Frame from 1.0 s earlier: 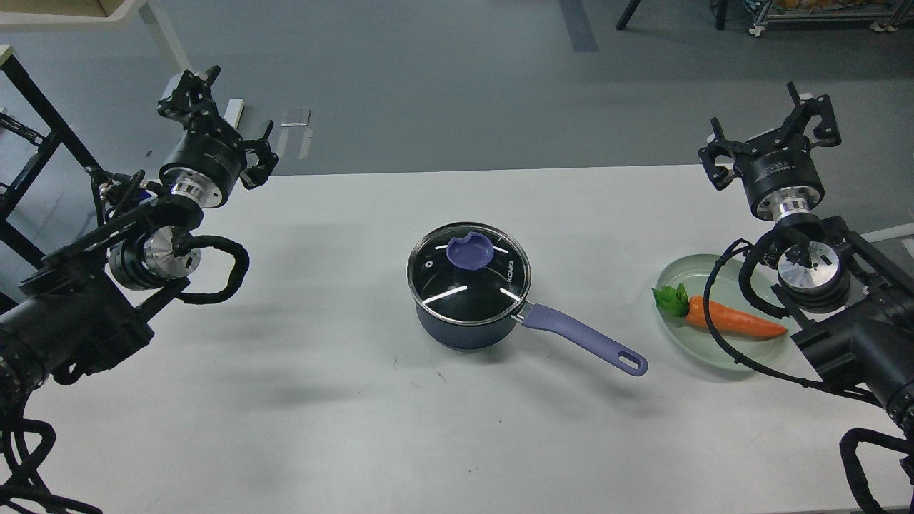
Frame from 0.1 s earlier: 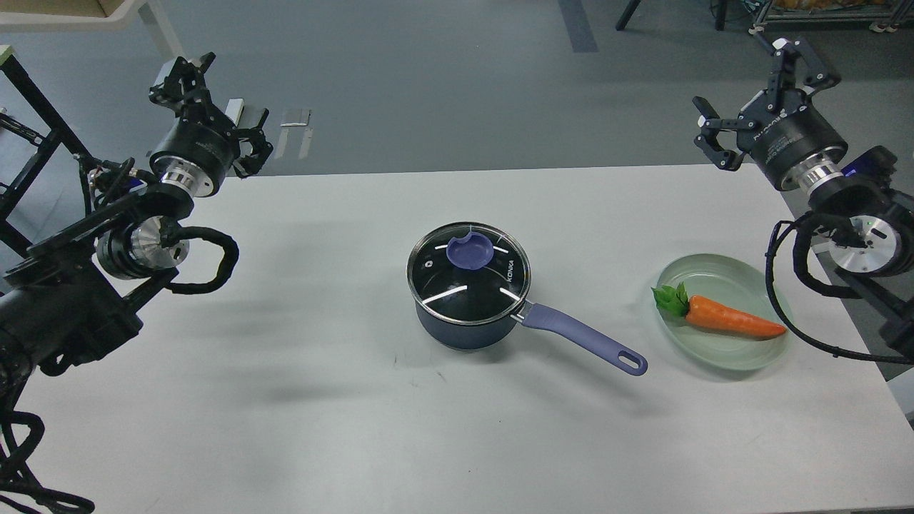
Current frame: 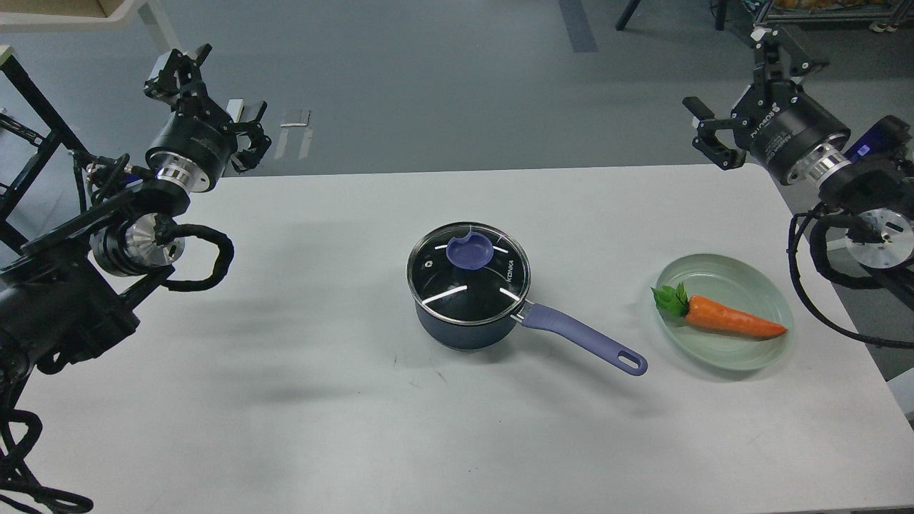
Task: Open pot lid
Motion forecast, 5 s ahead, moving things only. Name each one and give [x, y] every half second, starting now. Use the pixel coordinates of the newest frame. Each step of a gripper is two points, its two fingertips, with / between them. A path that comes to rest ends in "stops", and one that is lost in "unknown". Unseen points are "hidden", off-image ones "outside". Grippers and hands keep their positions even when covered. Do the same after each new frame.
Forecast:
robot's left gripper: [209, 50]/[260, 101] [195, 51]/[246, 104] [190, 48]/[242, 102] [186, 46]/[238, 100] [165, 39]/[218, 94] [159, 37]/[213, 93] [162, 30]/[216, 87] outside/[344, 45] [515, 204]/[478, 172] [502, 260]/[472, 215] [485, 269]/[467, 239]
robot's right gripper: [734, 26]/[690, 95] [569, 134]/[598, 165] [559, 321]/[587, 289] [566, 343]/[586, 317] [559, 338]/[571, 325] [561, 343]/[574, 328] [562, 342]/[571, 331] stops

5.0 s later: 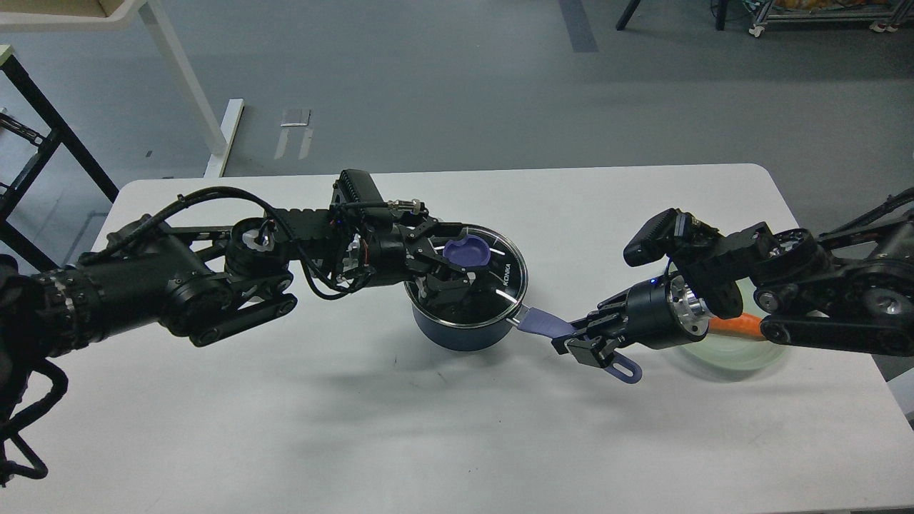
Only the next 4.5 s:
glass lid with purple knob: [466, 276] [452, 252] [333, 209] [235, 287] [231, 307] stops
robot's left gripper: [485, 270]/[468, 240] [480, 264]/[468, 243] [353, 194]/[337, 176] [251, 270]/[233, 256] [245, 305]/[213, 279] [228, 248]/[182, 227] [190, 35]/[177, 81] outside/[216, 41] [171, 34]/[216, 90] [200, 75]/[246, 125]
robot's right gripper: [559, 344]/[567, 335] [559, 345]/[567, 336] [562, 343]/[571, 334] [560, 344]/[568, 335] [558, 345]/[570, 332] [551, 322]/[584, 290] [589, 51]/[617, 79] outside/[686, 14] outside/[715, 37] [743, 43]/[676, 86]

